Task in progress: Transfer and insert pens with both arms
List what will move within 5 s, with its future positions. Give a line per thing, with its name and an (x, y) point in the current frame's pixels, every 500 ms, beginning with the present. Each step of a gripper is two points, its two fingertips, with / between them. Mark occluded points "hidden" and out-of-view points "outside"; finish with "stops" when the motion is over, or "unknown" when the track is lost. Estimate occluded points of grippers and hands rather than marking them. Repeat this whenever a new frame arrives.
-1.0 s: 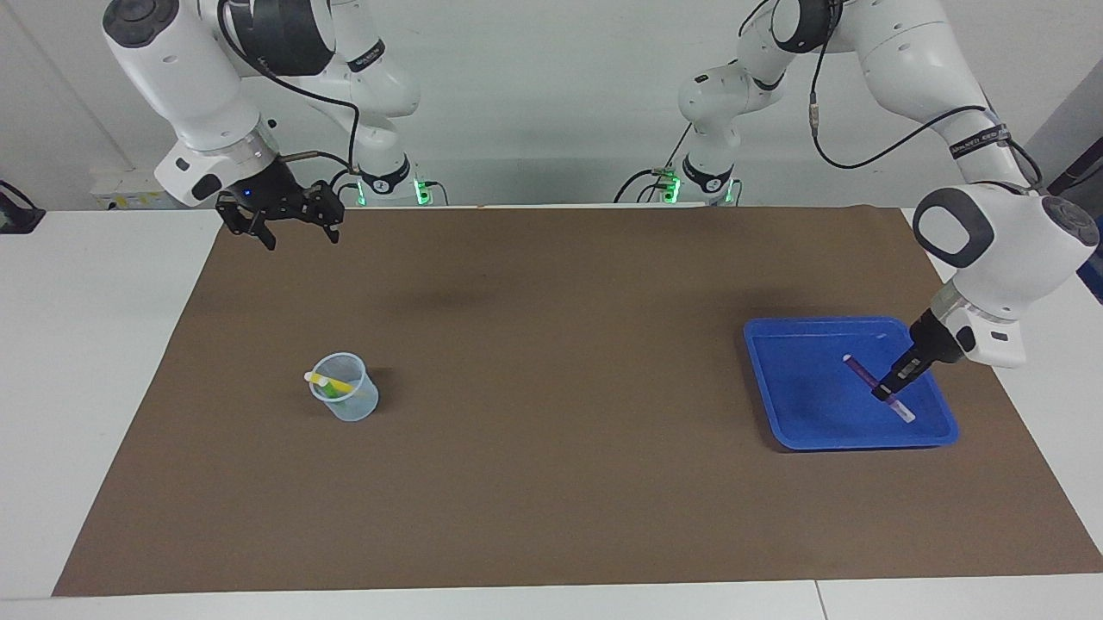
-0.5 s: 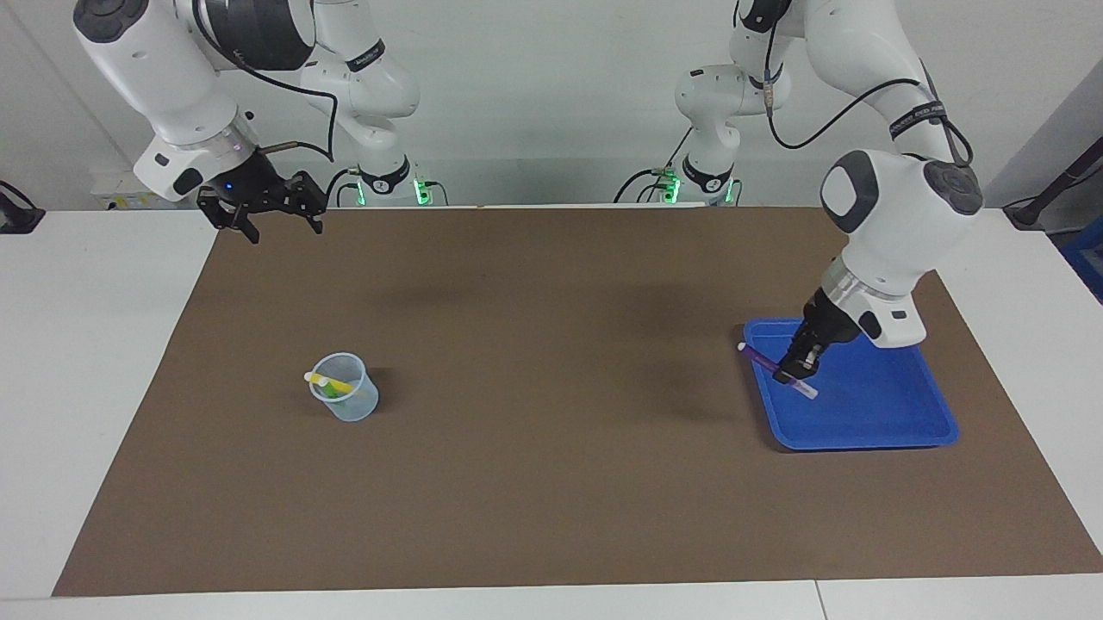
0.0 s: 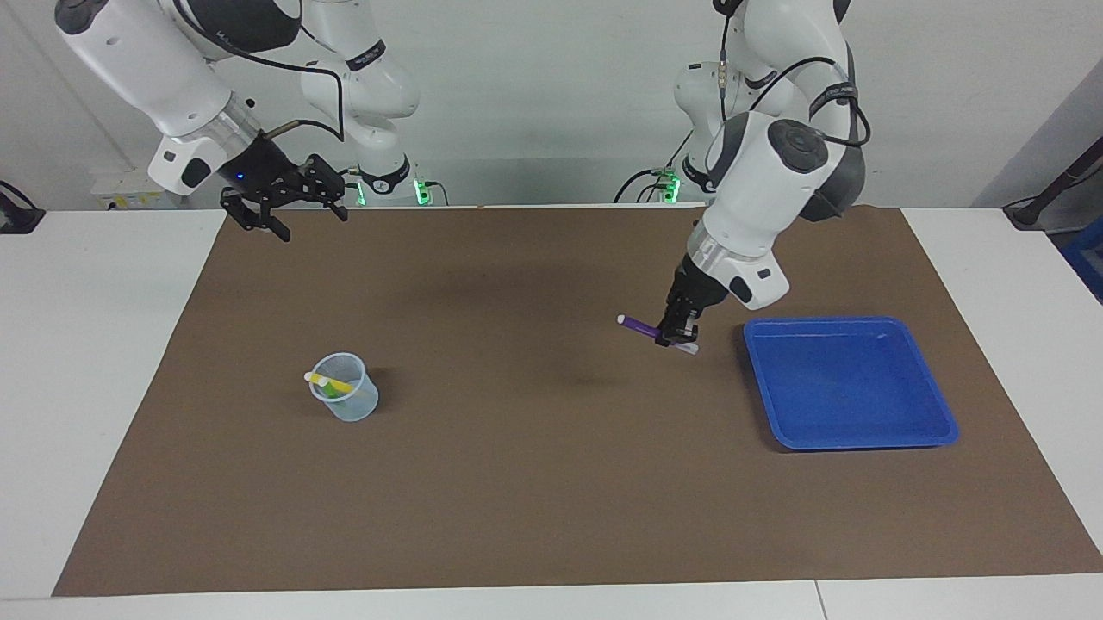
purple pen: (657, 334) (580, 323) (519, 310) (487, 297) (474, 291) (468, 288) (467, 288) (466, 289) (456, 292) (389, 302) (343, 308)
robot's left gripper: (664, 345)/(664, 336) (578, 331)/(576, 323) (517, 318)/(515, 311) (481, 301)/(480, 294) (475, 300)/(473, 293) (471, 297)/(470, 291) (470, 298)/(469, 292) (470, 299)/(469, 293) (474, 302)/(471, 293) (529, 333)/(525, 321) (613, 364)/(607, 345)
robot's right gripper: (288, 236)/(342, 218) (336, 258)/(379, 230) (407, 273)/(452, 241) (421, 287)/(467, 256) (430, 287)/(465, 263) (439, 285)/(459, 271) (440, 284)/(455, 274) (444, 283)/(454, 276) (436, 286)/(446, 280) (379, 293)/(390, 288) (319, 307)/(331, 303)

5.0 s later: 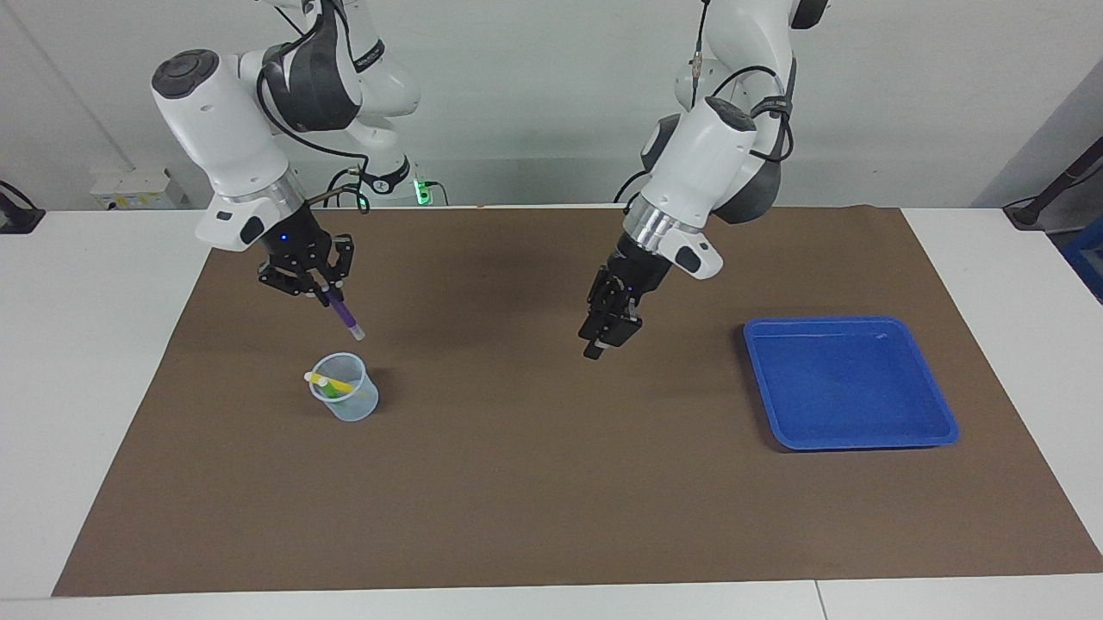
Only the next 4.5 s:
purple pen: (340, 308) (332, 343) (340, 372) (340, 380) stops
robot's left gripper: (622, 365)/(616, 346) (715, 348)/(719, 326) (750, 333)/(767, 314) (757, 295)/(796, 279) (776, 276)/(819, 260) (793, 254)/(838, 239) (800, 257)/(849, 245) stops
robot's right gripper: (316, 310)/(328, 306) (315, 345)/(326, 341) (318, 357)/(329, 352) (291, 366)/(342, 347) (241, 307)/(300, 289) (233, 255)/(295, 241) (239, 253)/(300, 238) stops

